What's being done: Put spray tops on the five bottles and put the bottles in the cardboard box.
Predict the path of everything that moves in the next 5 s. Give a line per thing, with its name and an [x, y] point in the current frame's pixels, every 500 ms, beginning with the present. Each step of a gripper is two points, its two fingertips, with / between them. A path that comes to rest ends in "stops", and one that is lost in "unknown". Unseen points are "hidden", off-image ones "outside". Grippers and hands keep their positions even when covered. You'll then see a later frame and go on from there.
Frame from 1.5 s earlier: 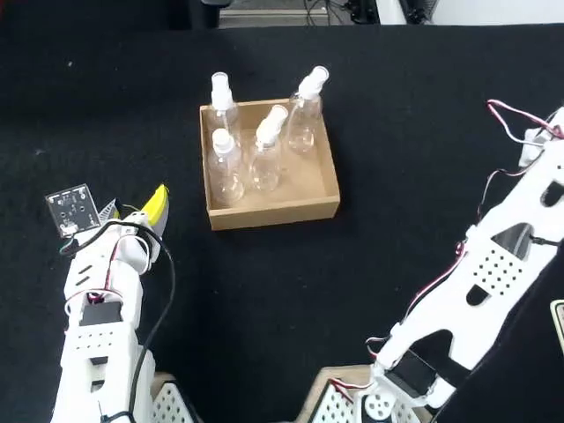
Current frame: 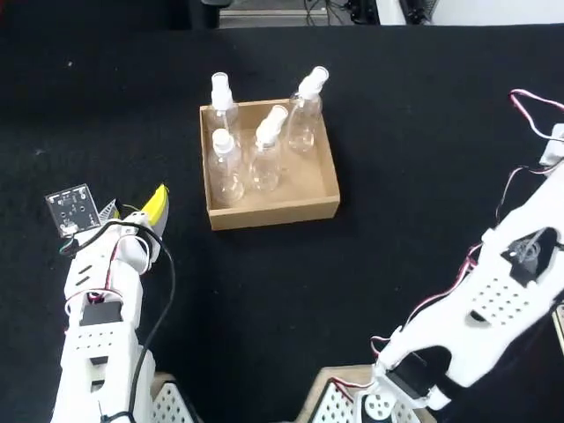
clear plastic bottle: [514, 260] [514, 260] [514, 260] [498, 278] hidden hidden hidden hidden hidden hidden hidden
white spray top with tube: hidden hidden hidden hidden hidden hidden hidden [561, 226] [557, 232] [549, 232] [537, 216]
right gripper: outside outside outside [555, 172]/[562, 189] [553, 159]/[562, 174] [562, 145]/[562, 167] [562, 164]/[562, 187] [562, 182]/[562, 198] [562, 198]/[562, 211] [553, 206]/[559, 217] [535, 203]/[547, 212]

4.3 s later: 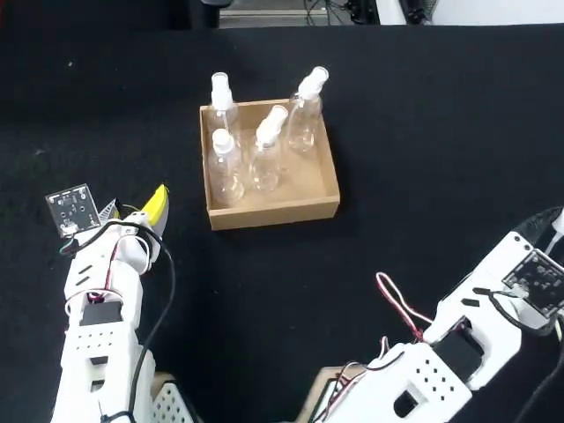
white spray top with tube: [553, 239] [542, 223] [530, 207] hidden hidden hidden hidden [479, 191] [434, 213] [390, 235] [364, 248]
left gripper: [116, 199]/[163, 184] [116, 199]/[163, 184] [116, 199]/[163, 184] [116, 199]/[163, 184] [116, 199]/[163, 184] [116, 199]/[163, 184] [116, 199]/[163, 184] [118, 200]/[165, 186] [127, 206]/[174, 197] [136, 211]/[184, 208] [180, 229]/[223, 239]
right gripper: [560, 207]/[562, 219] [542, 205]/[552, 214] [525, 202]/[539, 209] [520, 199]/[535, 206] [522, 197]/[537, 204] [524, 194]/[539, 203] [501, 194]/[518, 201] [483, 198]/[503, 204] [485, 220]/[513, 227] [487, 242]/[523, 250] [513, 265]/[543, 277]

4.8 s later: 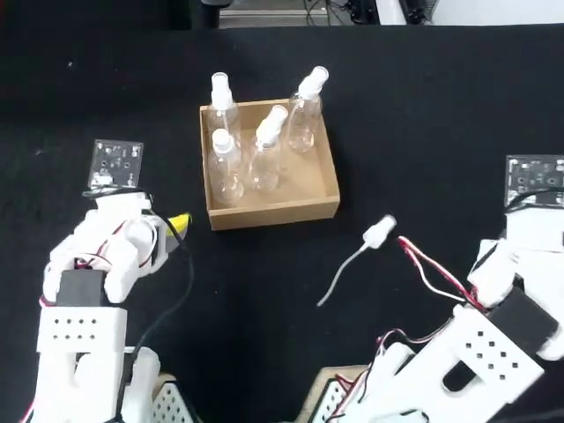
clear plastic bottle: hidden hidden hidden hidden hidden hidden hidden hidden hidden [413, 174] [333, 180]
white spray top with tube: [364, 248] [364, 248] [364, 248] [364, 248] hidden hidden hidden hidden hidden [245, 102] [247, 53]
left gripper: [141, 214]/[189, 214] [238, 251]/[274, 277] [328, 246]/[352, 273] [369, 220]/[396, 244] [372, 222]/[393, 242] [374, 224]/[390, 239] [376, 226]/[387, 237] [379, 207]/[391, 218] [369, 133]/[385, 145] [249, 56]/[280, 69] [246, 6]/[284, 12]
right gripper: [488, 256]/[529, 264] [551, 280]/[562, 295] outside outside outside outside outside outside [562, 220]/[562, 242] [386, 159]/[435, 154] [300, 163]/[349, 150]

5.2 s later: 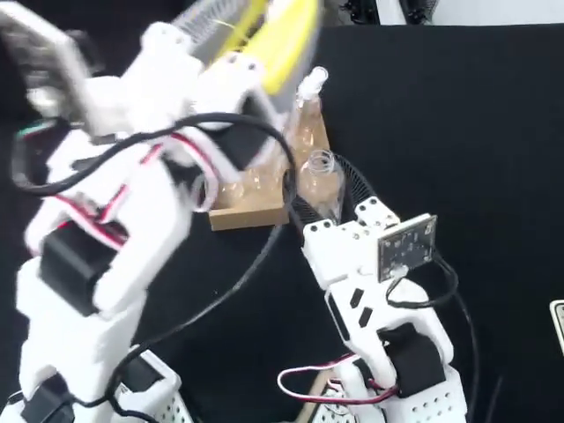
clear plastic bottle: [321, 188] [321, 188] [322, 188] [323, 188] [339, 173] [351, 161] [341, 153] [332, 150] [327, 153] [343, 148] [434, 147]
white spray top with tube: [275, 35] [295, 54] [315, 72] [335, 91] [350, 110] [360, 124] [349, 117] [340, 116] [335, 121] [352, 119] [447, 120]
left gripper: [275, 0]/[312, 0] [295, 15]/[330, 19] [314, 31]/[348, 38] [334, 46]/[366, 56] [218, 84]/[271, 91] [124, 120]/[192, 122] [115, 149]/[173, 144] [84, 182]/[131, 163] [59, 199]/[101, 171] stops
right gripper: [288, 170]/[335, 154] [289, 170]/[336, 154] [289, 170]/[337, 154] [290, 170]/[337, 154] [309, 150]/[362, 141] [322, 132]/[379, 128] [316, 123]/[369, 122] [309, 122]/[357, 123] [304, 127]/[349, 129] [320, 125]/[368, 126] [414, 124]/[461, 133]

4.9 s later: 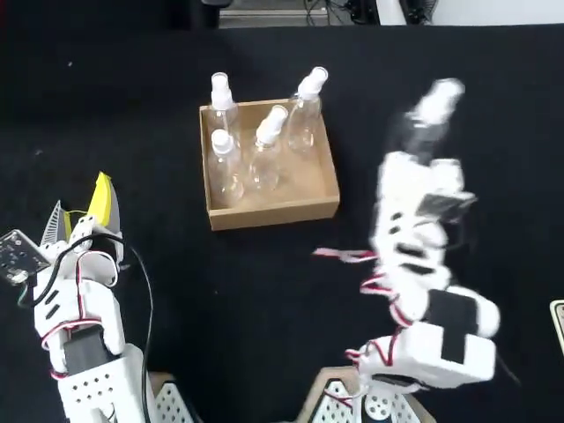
clear plastic bottle: [420, 141] [494, 172] [489, 180] [490, 180] [493, 179] [496, 179] [498, 177] [498, 181] [497, 185] stops
white spray top with tube: [432, 113] [509, 146] [504, 158] [503, 158] [509, 158] [514, 157] [517, 153] [518, 159] [519, 164] stops
left gripper: [60, 200]/[101, 172] [60, 200]/[101, 172] [68, 199]/[110, 173] stops
right gripper: [398, 119]/[445, 126] [477, 145]/[523, 162] [476, 152]/[521, 169] [478, 152]/[521, 169] [480, 156]/[522, 173] [481, 160]/[522, 177] [482, 160]/[522, 177] [482, 163]/[526, 184] [483, 166]/[530, 191] [495, 154]/[541, 182] [501, 146]/[547, 175]

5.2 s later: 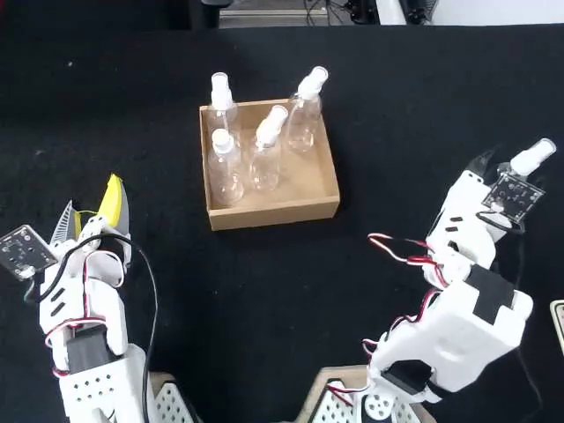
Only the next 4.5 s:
clear plastic bottle: [497, 187] [497, 187] [497, 187] [475, 171] [417, 130] [381, 129] [350, 137] [324, 146] [321, 153] [317, 161]
white spray top with tube: [519, 167] [519, 167] [519, 167] [493, 150] [432, 103] [394, 102] [361, 112] [334, 122] [327, 128] [323, 137]
right gripper: [501, 146]/[546, 175] [493, 152]/[544, 179] [491, 156]/[539, 182] [466, 146]/[506, 165] [399, 105]/[449, 114] [362, 105]/[410, 110] [331, 114]/[375, 117] [306, 123]/[346, 123] [301, 131]/[342, 129] [297, 141]/[338, 139]

